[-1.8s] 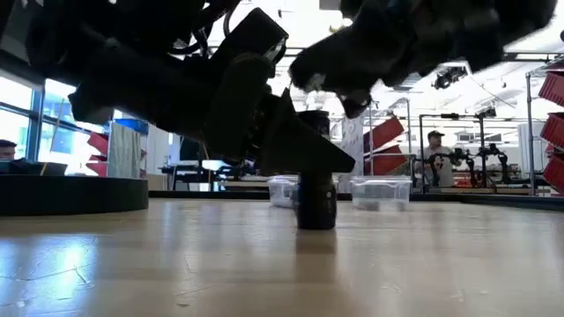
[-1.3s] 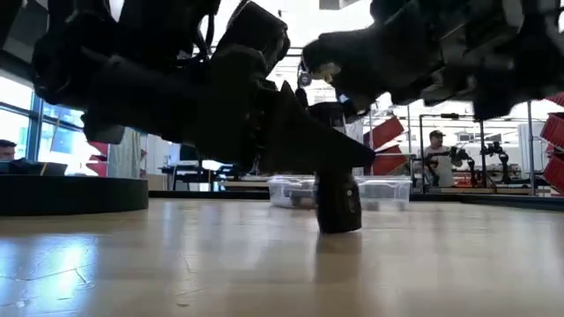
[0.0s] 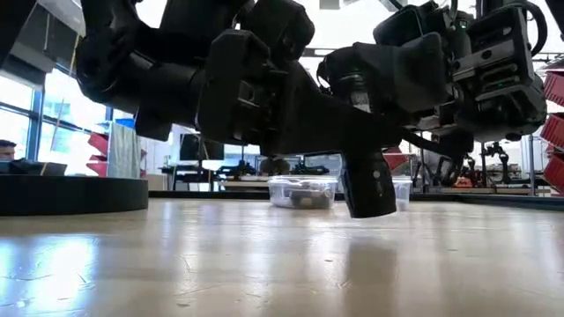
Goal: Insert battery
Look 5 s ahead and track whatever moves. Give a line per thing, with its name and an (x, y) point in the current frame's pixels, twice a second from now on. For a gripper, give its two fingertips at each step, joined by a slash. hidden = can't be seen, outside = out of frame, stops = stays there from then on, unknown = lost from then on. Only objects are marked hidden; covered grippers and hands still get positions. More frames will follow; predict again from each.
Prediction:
black flashlight body: (362, 157) (358, 162) (354, 166) (323, 171) (301, 174) (290, 172) (279, 169) (265, 167) (266, 172) stops
black tail cap with wrist strap: (345, 72) (343, 77) (340, 82) (319, 90) (297, 101) (285, 107) (279, 110) (261, 107) (265, 115) stops
left gripper: (401, 137)/(372, 145) (397, 143)/(369, 150) (394, 149)/(365, 155) (364, 155)/(335, 159) (340, 159)/(313, 162) (326, 163)/(301, 165) (313, 166)/(288, 166) (300, 164)/(276, 165) stops
right gripper: (328, 60)/(330, 77) (333, 62)/(325, 80) (338, 65)/(320, 82) (310, 77)/(309, 93) (283, 92)/(294, 104) (280, 116)/(293, 124) (291, 147)/(301, 151) (299, 81)/(303, 93) (272, 82)/(283, 104) (258, 91)/(274, 116) (248, 99)/(272, 122)

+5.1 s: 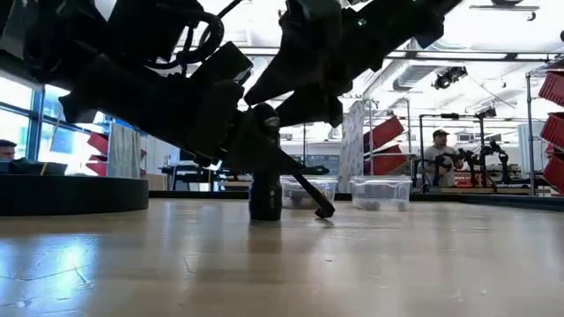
black flashlight body: (266, 173) (266, 173) (266, 173) (260, 174) (279, 174) (304, 173) (323, 172) (338, 168) (349, 160) (343, 166) (325, 171)
black tail cap with wrist strap: (266, 117) (266, 117) (266, 115) (256, 106) (267, 102) (284, 100) (303, 98) (335, 95) (344, 87) (341, 93) (325, 101)
left gripper: (300, 167)/(277, 168) (300, 167)/(277, 168) (301, 168)/(277, 168) (294, 166)/(270, 167) (313, 163)/(287, 164) (339, 159)/(311, 162) (359, 158)/(331, 161) (379, 155)/(348, 158) (392, 146)/(360, 151) (387, 153)/(356, 158) (370, 158)/(340, 161)
right gripper: (246, 100)/(271, 123) (243, 112)/(271, 129) (246, 114)/(271, 127) (238, 100)/(261, 115) (253, 90)/(264, 107) (275, 82)/(270, 101) (300, 77)/(286, 95) (340, 77)/(314, 93) (355, 68)/(322, 84) (349, 75)/(317, 90) (322, 89)/(306, 102)

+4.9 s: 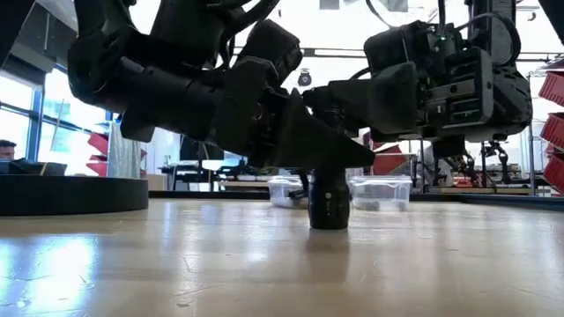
black flashlight body: (329, 171) (308, 172) (304, 172) (291, 172) (284, 172) (279, 172) (276, 172) (281, 172) (289, 170) (295, 170) (286, 173)
black tail cap with wrist strap: (329, 100) (309, 105) (305, 106) (292, 110) (284, 114) (279, 117) (277, 118) (283, 113) (295, 107) (296, 109) (280, 119)
left gripper: (374, 158)/(344, 161) (358, 158)/(327, 161) (354, 158)/(322, 161) (339, 163)/(304, 164) (328, 171)/(278, 171) (289, 148)/(248, 155) (294, 158)/(264, 161) (301, 160)/(276, 162) (311, 159)/(287, 160) (315, 159)/(289, 161) (303, 161)/(279, 163)
right gripper: (329, 86)/(307, 100) (297, 99)/(305, 110) (293, 99)/(302, 111) (280, 104)/(290, 115) (273, 109)/(285, 119) (269, 112)/(281, 122) (266, 112)/(279, 122) (272, 107)/(282, 118) (285, 99)/(289, 113) (284, 101)/(291, 114) (269, 113)/(281, 123)

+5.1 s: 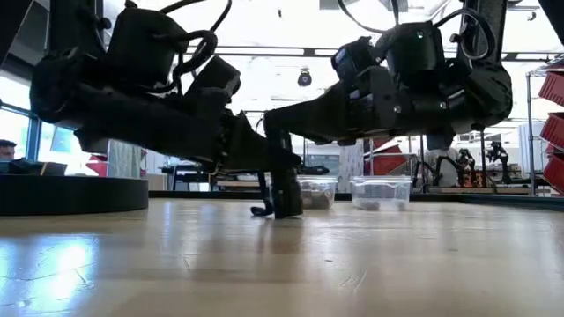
black flashlight body: (283, 173) (273, 174) (271, 175) (274, 175) (290, 168) (318, 151) (389, 166) (389, 166) (389, 166) (388, 166) (384, 166)
black tail cap with wrist strap: (277, 121) (274, 130) (272, 132) (277, 131) (295, 115) (325, 78) (399, 67) (398, 66) (397, 66) (396, 66) (391, 69)
left gripper: (300, 161)/(277, 163) (292, 166)/(268, 167) (289, 168)/(265, 169) (293, 167)/(268, 168) (311, 156)/(286, 159) (345, 134)/(317, 139) (434, 137)/(398, 144) (434, 137)/(398, 144) (433, 137)/(398, 144) (432, 137)/(398, 145) (428, 138)/(393, 146)
right gripper: (265, 115)/(279, 125) (264, 127)/(281, 132) (264, 129)/(282, 133) (269, 128)/(287, 131) (286, 99)/(309, 97) (317, 33)/(352, 18) (378, 26)/(471, 26) (357, 52)/(441, 65) (358, 69)/(430, 79) (369, 70)/(423, 77) (365, 76)/(413, 78)

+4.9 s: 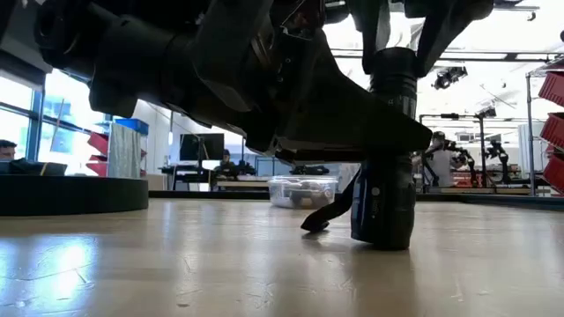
black flashlight body: (387, 166) (372, 166) (358, 170) (351, 170) (345, 171) (362, 169) (392, 167) (400, 168) stops
black tail cap with wrist strap: (394, 67) (380, 77) (356, 97) (352, 101) (349, 106) (364, 98) (391, 86) (399, 87) (399, 87) (398, 88) (395, 90)
left gripper: (432, 137)/(397, 145) (412, 143)/(381, 150) (390, 155)/(361, 158) (382, 158)/(354, 161) (374, 161)/(347, 163) (394, 157)/(365, 160) (430, 152)/(399, 156) (438, 152)/(407, 157) stops
right gripper: (368, 74)/(419, 77) (355, 85)/(390, 83) (343, 92)/(359, 100) (342, 96)/(361, 107) (340, 100)/(364, 114) (358, 80)/(375, 73) (369, 59)/(433, 52) (371, 80)/(436, 79) (379, 95)/(431, 97) (377, 95)/(420, 95) (378, 95)/(405, 98)

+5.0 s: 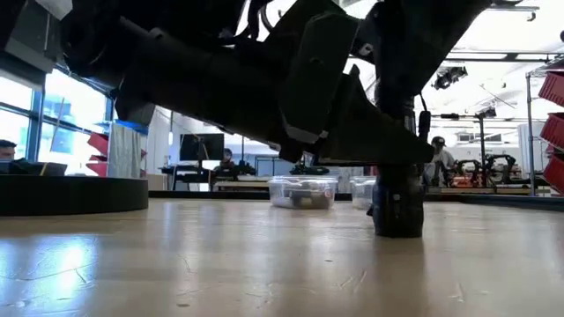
black tail cap with wrist strap: (395, 90) (388, 99) stops
left gripper: (434, 153)/(405, 158) (423, 157)/(394, 159) stops
right gripper: (378, 95)/(405, 98) (385, 105)/(397, 108) (388, 114)/(412, 122) (405, 94)/(462, 81) (367, 87)/(420, 89) (370, 97)/(414, 98) (372, 101)/(412, 101) (373, 103)/(404, 101) (382, 105)/(392, 100) (396, 99)/(379, 100) (406, 70)/(377, 81)

